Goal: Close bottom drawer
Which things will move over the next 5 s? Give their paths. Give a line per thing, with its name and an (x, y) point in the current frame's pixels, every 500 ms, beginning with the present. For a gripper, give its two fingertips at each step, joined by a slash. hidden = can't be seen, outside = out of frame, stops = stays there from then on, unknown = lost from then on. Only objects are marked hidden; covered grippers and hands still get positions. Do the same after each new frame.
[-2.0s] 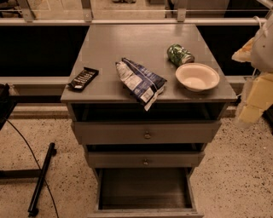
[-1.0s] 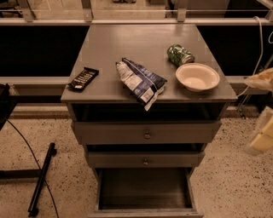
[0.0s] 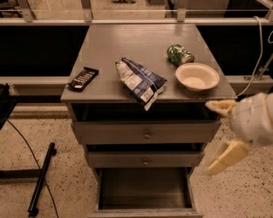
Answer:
robot gripper with yellow fingers: (206, 104)/(207, 172) (184, 128)/(179, 192) (177, 132)/(170, 197) (171, 140)/(164, 201) (168, 149)/(164, 209) (164, 153)/(162, 210) (159, 159)/(159, 213) (156, 175)/(158, 216) (154, 190)/(156, 216) (156, 198)/(158, 216) (157, 203)/(159, 216)

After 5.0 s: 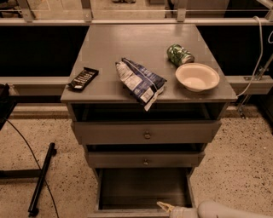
gray wooden drawer: (145, 195) (145, 195) (145, 195) (145, 195) (145, 195) (145, 192) (145, 185) (145, 185) (145, 184) (145, 182) (145, 178)
robot gripper with yellow fingers: (157, 203)/(159, 216) (165, 214)/(166, 216) (169, 216)/(169, 216) (170, 216)/(170, 216) (171, 216)/(171, 216) (171, 213)/(172, 215) (171, 205)/(172, 207) (168, 202)/(169, 204) (166, 198)/(167, 200) (165, 194)/(165, 196) (162, 189)/(162, 191)

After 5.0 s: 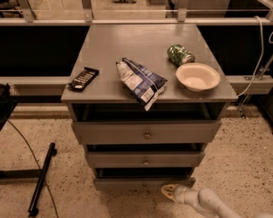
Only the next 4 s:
robot gripper with yellow fingers: (162, 189)/(162, 191) (156, 182)/(156, 184) (154, 181)/(154, 183) (154, 181)/(154, 183) (154, 181)/(154, 183) (154, 181)/(154, 183) (154, 181)/(154, 183) (155, 181)/(154, 190) (157, 181)/(154, 198)

